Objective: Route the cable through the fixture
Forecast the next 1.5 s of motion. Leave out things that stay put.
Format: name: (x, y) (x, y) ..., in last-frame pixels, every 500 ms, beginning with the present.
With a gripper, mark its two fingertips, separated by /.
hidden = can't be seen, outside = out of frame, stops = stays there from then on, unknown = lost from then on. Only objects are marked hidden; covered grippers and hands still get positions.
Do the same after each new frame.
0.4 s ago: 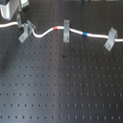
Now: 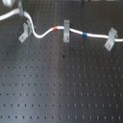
white cable: (53, 29) (52, 31) (50, 32) (51, 33)
robot gripper: (21, 16)/(22, 15) (26, 18)/(28, 16) (21, 10)/(23, 9) (23, 18)/(26, 17)

